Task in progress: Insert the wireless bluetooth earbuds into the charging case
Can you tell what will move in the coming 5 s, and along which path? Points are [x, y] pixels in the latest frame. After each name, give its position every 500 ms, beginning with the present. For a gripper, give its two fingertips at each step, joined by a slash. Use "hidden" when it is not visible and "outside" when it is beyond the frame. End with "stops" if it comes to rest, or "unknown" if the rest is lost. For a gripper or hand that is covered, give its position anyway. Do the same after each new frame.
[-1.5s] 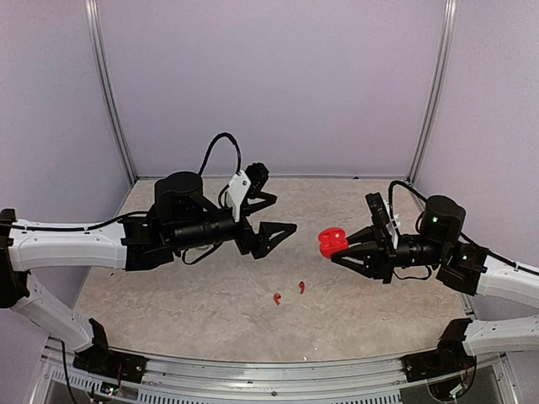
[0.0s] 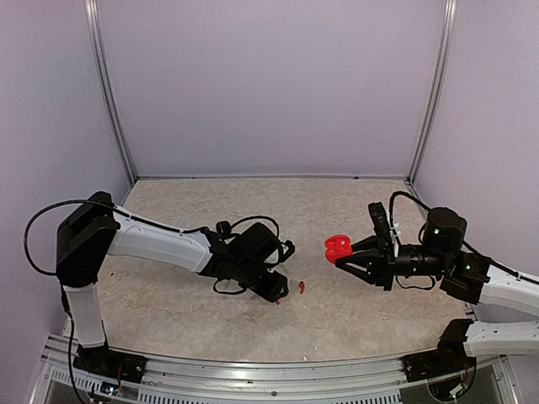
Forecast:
red earbud: [277, 299] hidden hidden [264, 293] hidden hidden hidden hidden hidden hidden hidden
robot's left gripper: [274, 286]/[287, 293] [266, 287]/[281, 297] [260, 288]/[274, 300] [248, 285]/[260, 297] [261, 275]/[271, 287] [259, 288]/[266, 298] [260, 289]/[265, 296] [260, 284]/[264, 290] [259, 274]/[265, 282] [257, 285]/[262, 292] [258, 288]/[261, 292]

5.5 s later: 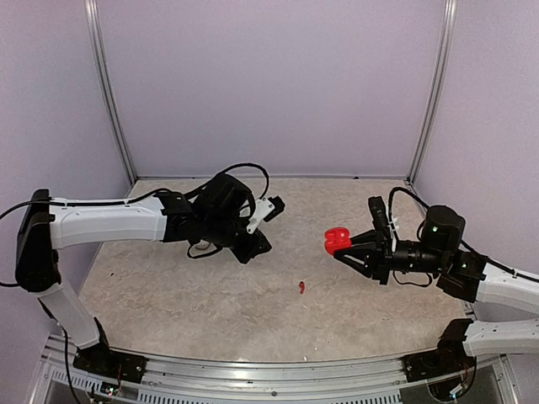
red charging case: [338, 241] [337, 218] [333, 215] [330, 214] [330, 215] [332, 214] [332, 213] [332, 212] [328, 216] [326, 220] [324, 223]
red earbud: hidden [292, 194] [317, 199] [331, 213] [333, 211] [334, 211] [334, 210] [333, 210] [327, 215] [324, 217] [323, 219]
robot's left gripper: [266, 244]/[269, 248] [292, 193]/[296, 199] [318, 197]/[321, 204] [330, 214]/[334, 220] [333, 209]/[336, 216] [334, 209]/[337, 216] [331, 207]/[336, 215] [330, 207]/[334, 214] [326, 212]/[330, 218] [322, 215]/[325, 221] [319, 217]/[323, 223]
robot's right gripper: [336, 253]/[337, 247] [333, 230]/[335, 223] [327, 229]/[329, 219] [323, 228]/[325, 219] [322, 229]/[324, 219] [323, 228]/[326, 219] [324, 227]/[326, 218] [324, 226]/[327, 218] [322, 229]/[325, 222] [320, 234]/[323, 226] [320, 237]/[323, 228]

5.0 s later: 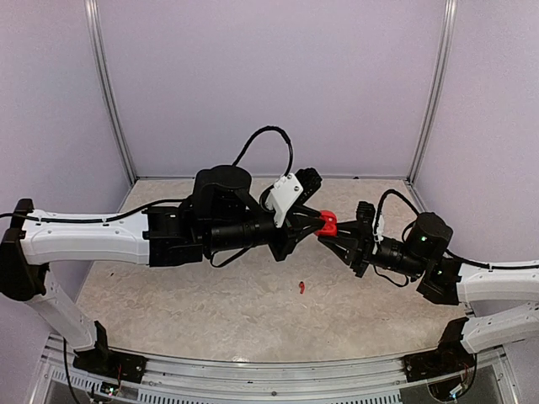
red charging case: [324, 223] [324, 224] [323, 226] [323, 227] [323, 228] [321, 231] [319, 234] [320, 232] [321, 229] [321, 226] [319, 236]
red earbud: [323, 219] [327, 221] [326, 223] [324, 226] [326, 228] [325, 230] [323, 233] [324, 231] [322, 230] [318, 229] [317, 239]
robot's left gripper: [320, 217]/[323, 223] [324, 220]/[327, 225] [323, 221]/[326, 226] [320, 224]/[324, 230] [323, 225]/[326, 231] [321, 229]/[324, 234] [320, 230]/[323, 234] [321, 230]/[325, 236] [317, 223]/[329, 239] [301, 224]/[317, 249] [277, 203]/[294, 240]
robot's right gripper: [320, 237]/[323, 229] [320, 237]/[323, 229] [319, 239]/[323, 231] [319, 239]/[323, 232] [319, 240]/[322, 232] [318, 243]/[322, 235] [316, 247]/[319, 239] [316, 245]/[319, 238] [317, 242]/[320, 234] [317, 239]/[320, 231] [317, 248]/[319, 239]

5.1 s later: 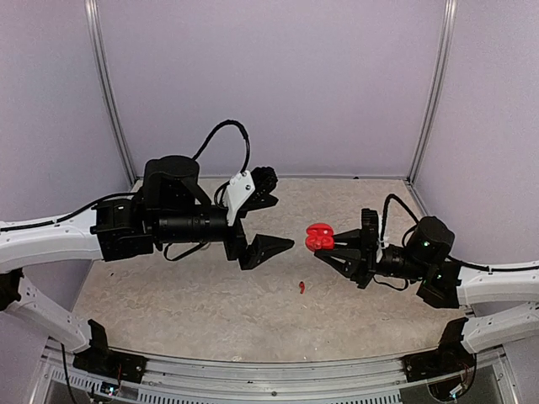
red charging case: [319, 237] [312, 249] [312, 249] [311, 249] [310, 249] [307, 250] [306, 254] [305, 254] [309, 250] stops
red earbud: [317, 241] [309, 252] [309, 252] [309, 252] [307, 252] [306, 251] hidden hidden [309, 252] stops
robot's left gripper: [277, 202]/[293, 244] [296, 216]/[305, 266] [301, 217]/[313, 265] [302, 216]/[316, 261] [303, 218]/[316, 260] [304, 218]/[317, 258] [305, 215]/[319, 252] [304, 219]/[315, 262] [278, 205]/[291, 247] [302, 231]/[304, 265] [308, 245]/[310, 262]
robot's right gripper: [316, 252]/[318, 243] [311, 265]/[310, 255] [310, 266]/[310, 257] [310, 266]/[309, 257] [308, 266]/[307, 256] [306, 265]/[305, 256] [303, 271]/[303, 261] [303, 270]/[303, 261] [308, 265]/[308, 256] stops

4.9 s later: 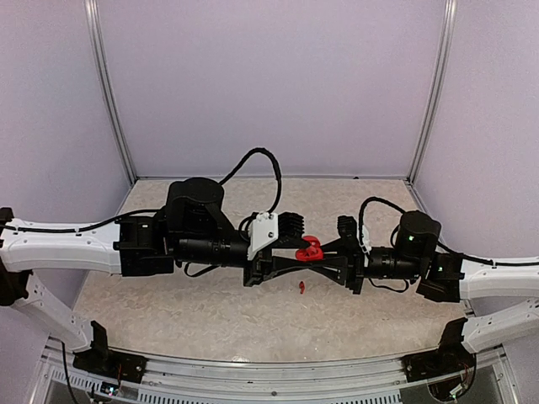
red charging case: [309, 249] [309, 251] [309, 254] [310, 256] [312, 259] [324, 243] [337, 227] [350, 218] stops
red earbud: [309, 251] [310, 252] [310, 254] [311, 257] [312, 260] [324, 245] [336, 229] [349, 220] stops
robot's left gripper: [308, 246]/[310, 265] [309, 244]/[310, 258] [309, 250]/[310, 258] [310, 255]/[311, 261] [312, 259]/[312, 264] [302, 240]/[305, 265] [248, 193]/[270, 223] [284, 236]/[306, 251] [295, 273]/[310, 284] [297, 280]/[305, 287] [281, 290]/[285, 293]
robot's right gripper: [307, 264]/[308, 255] [307, 265]/[308, 257] [307, 267]/[308, 258] [307, 270]/[308, 262] [309, 273]/[310, 264] [308, 263]/[309, 253] [328, 245]/[330, 238] [348, 226]/[351, 221] [352, 226]/[355, 221] [351, 226]/[354, 222] [348, 229]/[351, 225]

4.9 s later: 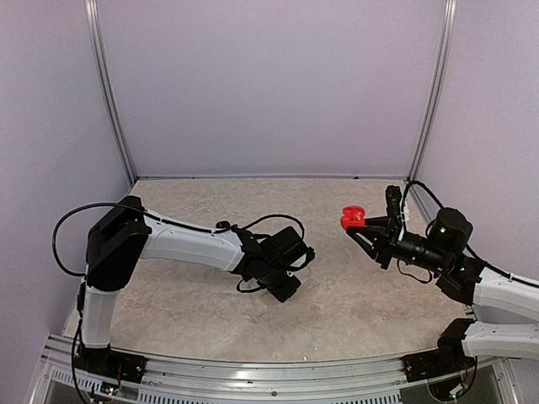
red charging case: [353, 218] [349, 221] [348, 222] [348, 222] [349, 222] [349, 222] [350, 218] [350, 219] [344, 223] stops
red earbud: [352, 220] [349, 223] [348, 224] [348, 224] [349, 224] [349, 224] [349, 220] [349, 221] [343, 225] stops
red earbud: hidden hidden hidden hidden hidden hidden hidden [283, 199] [311, 208] [330, 215] [335, 219]
robot's left gripper: [286, 287]/[290, 291] [240, 310]/[244, 315] [235, 303]/[242, 311] [236, 308]/[242, 315] [237, 308]/[242, 314] [238, 308]/[241, 312] [253, 275]/[256, 278] [281, 192]/[284, 194] [313, 191]/[317, 193] [331, 207]/[334, 210] [335, 212]/[337, 215]
robot's right gripper: [349, 229]/[352, 224] [346, 232]/[348, 227] [345, 233]/[348, 228] [345, 233]/[348, 228] [345, 232]/[348, 228] [345, 232]/[348, 228] [346, 229]/[349, 224] [345, 231]/[348, 224] [335, 238]/[338, 229] [332, 236]/[335, 226] [333, 233]/[336, 224]

